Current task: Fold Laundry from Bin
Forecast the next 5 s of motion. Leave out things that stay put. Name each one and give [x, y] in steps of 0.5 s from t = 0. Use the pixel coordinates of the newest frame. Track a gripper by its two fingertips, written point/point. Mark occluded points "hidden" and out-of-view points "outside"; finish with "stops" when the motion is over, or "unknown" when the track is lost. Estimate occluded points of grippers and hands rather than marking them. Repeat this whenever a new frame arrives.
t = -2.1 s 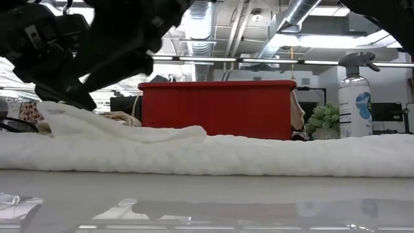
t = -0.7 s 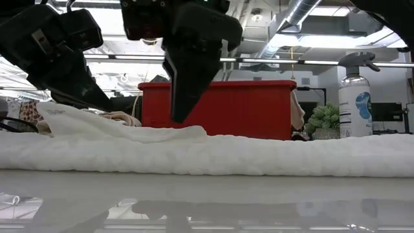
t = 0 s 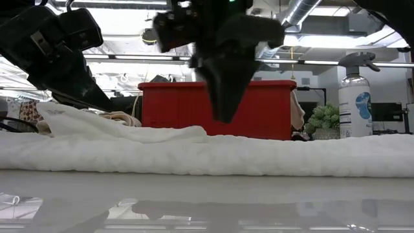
robot's left gripper: [113, 108]/[113, 108] [117, 106]/[117, 106] [122, 40]/[122, 40] [105, 70]/[105, 70] [108, 92]/[108, 92] [111, 116]/[111, 116] [114, 118]/[114, 118] [104, 149]/[104, 149] [110, 150]/[110, 150] [109, 152]/[109, 152] [111, 149]/[111, 149]
robot's right gripper: [233, 120]/[225, 118] [260, 11]/[256, 16] [266, 1]/[266, 14] [202, 63]/[198, 70] [187, 125]/[183, 123] [197, 147]/[194, 144] [182, 127]/[182, 126] [189, 127]/[189, 127] [201, 128]/[199, 128] [229, 124]/[220, 127] [247, 108]/[226, 113]

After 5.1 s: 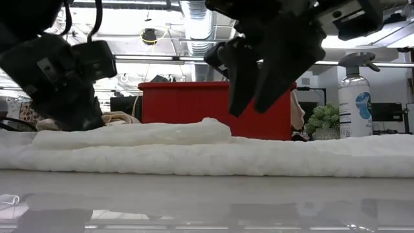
robot's left gripper: [113, 143]/[113, 143] [112, 102]/[112, 102] [98, 91]/[98, 91] [101, 91]/[101, 91] [100, 94]/[100, 94] [103, 94]/[103, 94] [106, 94]/[106, 94] [116, 58]/[116, 58] [101, 109]/[101, 109] [92, 161]/[92, 161] [114, 108]/[114, 108]
robot's right gripper: [254, 109]/[231, 113] [233, 115]/[216, 114] [217, 117]/[202, 114] [203, 115]/[194, 113] [213, 127]/[203, 125] [205, 125]/[202, 124] [211, 133]/[211, 133] [182, 87]/[182, 87] [173, 123]/[173, 123] [187, 142]/[187, 142] [220, 89]/[219, 89]

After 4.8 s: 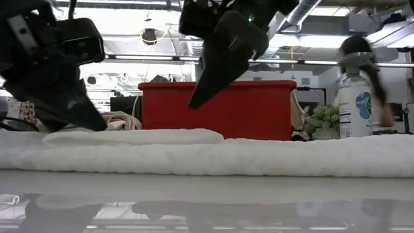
white towel: [210, 153] [210, 153] [209, 153] [208, 153] [207, 153] [201, 153] [195, 152] stops
robot's left gripper: [105, 128]/[105, 128] [152, 46]/[152, 46] [169, 62]/[170, 60] [150, 106]/[150, 106] [124, 164]/[124, 164] [85, 157]/[85, 157] [117, 68]/[117, 68] [213, 46]/[213, 46] [338, 64]/[338, 64] [340, 107]/[340, 107] [328, 122]/[328, 122]
robot's right gripper: [191, 107]/[190, 107] [320, 79]/[319, 80] outside [413, 111]/outside [410, 109]/[411, 110] outside outside [399, 141]/outside [390, 139]/outside [383, 136]/outside [380, 135]/[413, 144]

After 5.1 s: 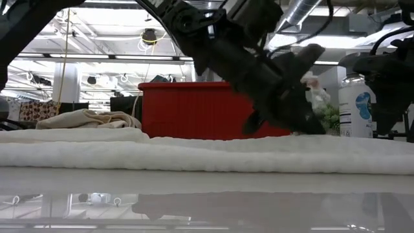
white towel: [194, 152] [194, 152] [194, 152] [194, 152] [194, 153] [194, 153] [194, 152] [197, 152] [199, 151] [199, 151] [209, 147]
robot's left gripper: [326, 130]/[326, 130] [315, 145]/[315, 145] [312, 147]/[312, 147] [361, 99]/[361, 99] [335, 144]/[335, 144] [337, 156]/[337, 156] [348, 136]/[348, 136] [314, 90]/[314, 90] [268, 115]/[268, 115] [259, 150]/[259, 150] [261, 163]/[261, 163]
robot's right gripper: [380, 135]/[413, 144] [382, 135]/outside [385, 159]/outside [375, 160]/[408, 169] [376, 164]/[410, 171] [385, 172]/[408, 176] [382, 173]/[386, 173] [377, 159]/[378, 159] [379, 157]/[380, 157] [379, 157]/[380, 157] [363, 131]/[364, 131]

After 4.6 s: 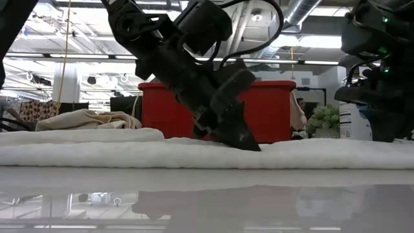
white towel: [199, 151] [212, 146] [218, 144] [217, 143] [205, 142] [185, 143] [176, 144] stops
robot's left gripper: [258, 152]/[258, 152] [265, 167]/[265, 167] [269, 149]/[269, 149] [237, 84]/[237, 84] [183, 93]/[183, 93] [167, 92]/[167, 92] [164, 87]/[164, 87] [161, 88]/[161, 88] [152, 90]/[152, 90] stops
robot's right gripper: [380, 157]/[381, 157] [358, 122]/[359, 122] [371, 95]/[372, 95] [351, 88]/[352, 89] [288, 87]/[289, 88] [221, 91]/[222, 92] [200, 109]/[206, 113] [203, 69]/[219, 79] [239, 103]/[234, 102] [227, 112]/[223, 111] [197, 106]/[202, 104]

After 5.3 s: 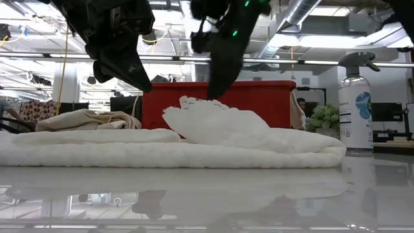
white towel: [173, 144] [173, 144] [173, 143] [171, 145] [170, 147] [169, 147] [169, 147] [169, 147] [169, 147] [166, 147] [165, 148]
robot's left gripper: [150, 89]/[150, 89] [143, 88]/[143, 88] [143, 87]/[143, 87] [142, 87]/[142, 87] [143, 86]/[143, 86] [151, 82]/[151, 82] [154, 79]/[154, 79] [154, 80]/[154, 80] [155, 80]/[155, 80] [154, 81]/[154, 81] [164, 72]/[164, 72]
robot's right gripper: [208, 98]/[212, 99] [246, 120]/[245, 120] [208, 75]/[205, 87] [218, 98]/[217, 102] [181, 123]/[182, 127] [213, 96]/[214, 97] [211, 124]/[213, 124] [190, 83]/[194, 85] [230, 109]/[230, 109] [220, 153]/[220, 153] [217, 110]/[217, 111]

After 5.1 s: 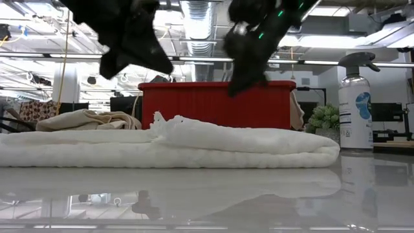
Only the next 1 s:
robot's left gripper: [173, 70]/[173, 70] [221, 91]/[226, 77] [182, 98]/[180, 88]
robot's right gripper: [227, 96]/[229, 97] [276, 98]/[294, 111] [272, 117]/[292, 131]

